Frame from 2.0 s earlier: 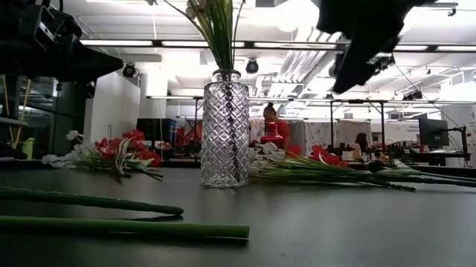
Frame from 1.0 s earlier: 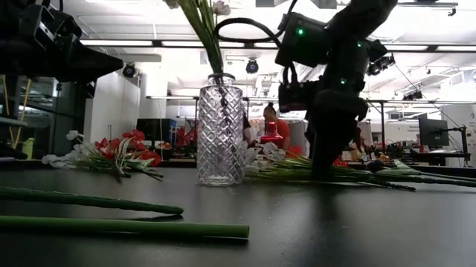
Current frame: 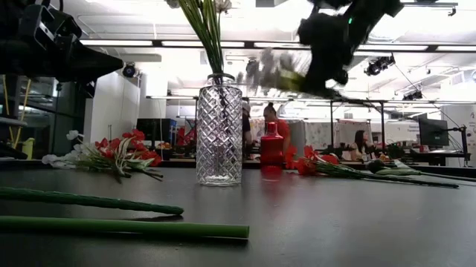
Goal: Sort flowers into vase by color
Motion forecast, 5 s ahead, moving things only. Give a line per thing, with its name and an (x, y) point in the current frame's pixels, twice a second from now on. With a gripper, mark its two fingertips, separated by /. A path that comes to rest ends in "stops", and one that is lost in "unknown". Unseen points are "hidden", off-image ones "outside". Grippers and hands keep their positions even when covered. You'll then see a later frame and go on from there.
clear patterned glass vase: (219, 132) (219, 132) (219, 132) (217, 132) (215, 132) (215, 132) (216, 132) (219, 132) (229, 133) (249, 134) (253, 134)
white flower bunch: (208, 36) (208, 36) (208, 36) (205, 36) (202, 36) (203, 36) (204, 36) (208, 36) (218, 37) (236, 39) (240, 40)
white flower bunch: (299, 80) (277, 44) (256, 7) (248, 0) (245, 0) (245, 0) (245, 0) (236, 0) (233, 7) (240, 26) (242, 32)
right gripper: (303, 89)/(307, 88) (279, 49)/(282, 48) (255, 8)/(257, 8) (246, 0)/(248, 0) (246, 0)/(248, 0) (247, 0)/(249, 0) (246, 0)/(248, 0) (238, 0)/(240, 0) (233, 6)/(236, 5) (235, 21)/(237, 18) (257, 21)/(260, 13)

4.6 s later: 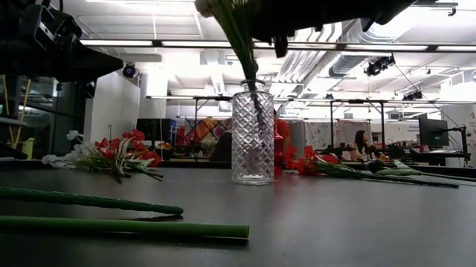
red flower bunch: (129, 154) (129, 154) (129, 154) (129, 154) (129, 154) (129, 154) (129, 154) (130, 155) (133, 157) (137, 158) (145, 158)
left gripper: (123, 65)/(123, 62) (123, 65)/(123, 62) (123, 65)/(123, 62) (121, 49)/(121, 46) (117, 38)/(118, 36) (109, 88)/(115, 85) (101, 137)/(112, 135) (105, 165)/(118, 163) (124, 162)/(135, 159) (136, 164)/(147, 160) (146, 152)/(156, 147)
right gripper: (235, 24)/(237, 20) (262, 20)/(266, 12) (289, 16)/(295, 3) (304, 16)/(311, 0) (310, 21)/(315, 3) (310, 33)/(309, 15) (311, 44)/(303, 28) (311, 51)/(299, 35) stops

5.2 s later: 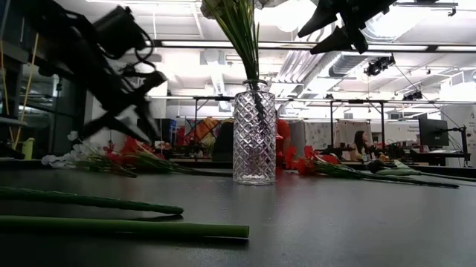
left gripper: (150, 143)/(160, 139) (105, 154)/(117, 151) (104, 165)/(117, 162) (122, 160)/(133, 156) (129, 137)/(143, 125) (145, 112)/(158, 96) (116, 132)/(135, 122) (74, 163)/(102, 162) (86, 167)/(112, 165) (97, 170)/(122, 167) (100, 171)/(126, 169)

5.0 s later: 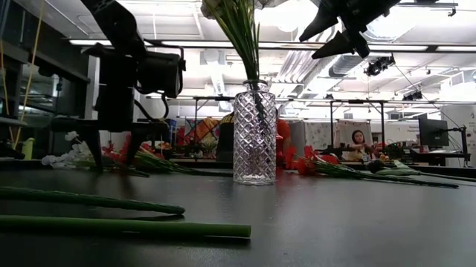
small white flower bunch: (88, 159) (88, 159) (88, 159) (88, 159) (93, 155) (116, 135) (149, 110) (152, 65) (162, 11) (174, 1) (168, 2)
red flower bunch: (149, 159) (149, 159) (149, 159) (149, 159) (151, 158) (158, 154) (182, 154) (182, 157) (178, 159) stops
left gripper: (100, 171)/(126, 169) (100, 171)/(127, 168) (104, 172)/(129, 169) (105, 173)/(129, 169) (112, 167)/(124, 165) (118, 131)/(123, 133) (111, 86)/(115, 85) (117, 38)/(121, 36) outside (151, 0)/(153, 0) (153, 2)/(154, 1)
right gripper: (312, 57)/(300, 40) (312, 56)/(300, 40) (311, 56)/(300, 40) (311, 56)/(300, 40) (311, 57)/(300, 40) (312, 57)/(300, 41) (312, 57)/(300, 41) (312, 58)/(300, 40) (312, 58)/(300, 39) (312, 58)/(300, 39) (306, 45)/(302, 25)

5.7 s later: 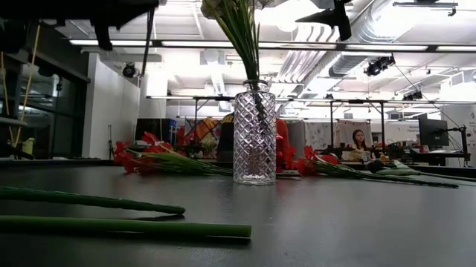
clear patterned glass vase: (254, 134) (254, 134) (254, 134) (254, 134) (254, 134) (254, 134) (255, 134) (259, 134) (269, 134) stops
white flower bunch: (241, 40) (241, 40) (241, 40) (241, 40) (241, 40) (241, 40) (242, 40) (248, 40) (256, 39) stops
white flower bunch: (245, 36) (245, 36) (245, 36) (245, 36) (245, 36) (245, 36) (245, 36) (251, 36) (260, 34) stops
small white flower bunch: (152, 4) (172, 7) (198, 9) (185, 7) (157, 2) (171, 1) (201, 2) (235, 4) (245, 7) (246, 7) (251, 10)
left gripper: (158, 5)/(155, 2) (178, 11)/(174, 8) (203, 15)/(199, 12) (189, 12)/(186, 9) (160, 1)/(157, 0) (173, 0)/(170, 0) (203, 1)/(200, 0) (232, 6)/(229, 3) (241, 10)/(238, 7) (243, 11)/(240, 8) (247, 17)/(244, 14)
right gripper: (295, 22)/(306, 0) (291, 21)/(302, 0) (291, 12)/(302, 0) (292, 3)/(303, 0) (294, 1)/(304, 0) (295, 4)/(306, 0) (297, 7)/(307, 0) (297, 7)/(307, 0) (312, 24)/(315, 0) (317, 75)/(312, 61) (293, 96)/(290, 91)

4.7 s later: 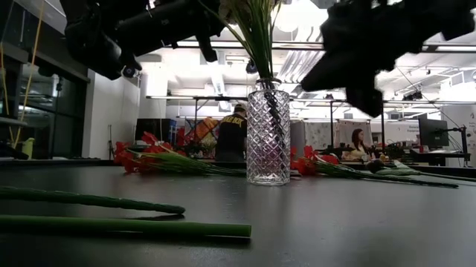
clear patterned glass vase: (269, 134) (269, 134) (272, 134) (274, 134) (267, 134) (258, 134) (250, 134) stops
white flower bunch: (256, 39) (260, 39) (266, 40) (268, 40) (263, 40) (257, 39) (251, 39) (248, 37) (248, 31) stops
white flower bunch: (260, 34) (263, 35) (269, 35) (271, 36) (266, 35) (260, 35) (254, 34) (251, 33) (251, 27) stops
small white flower bunch: (247, 7) (253, 12) (258, 14) (259, 13) (261, 16) (263, 19) (265, 22) (254, 16) (249, 16) (225, 21) (216, 4)
left gripper: (243, 12)/(240, 9) (250, 20)/(247, 17) (255, 21)/(252, 18) (256, 21)/(253, 18) (258, 27)/(255, 24) (260, 34)/(257, 31) (262, 42)/(259, 39) (251, 33)/(248, 30) (249, 36)/(246, 33) (225, 36)/(223, 33) (214, 4)/(211, 1)
right gripper: (303, 89)/(301, 84) (286, 100)/(283, 95) (276, 107)/(274, 102) (277, 108)/(274, 102) (275, 106)/(273, 100) (272, 103)/(270, 98) (270, 101)/(268, 96) (269, 88)/(266, 84) (266, 82)/(264, 78) (292, 59)/(290, 55) (271, 27)/(274, 15)

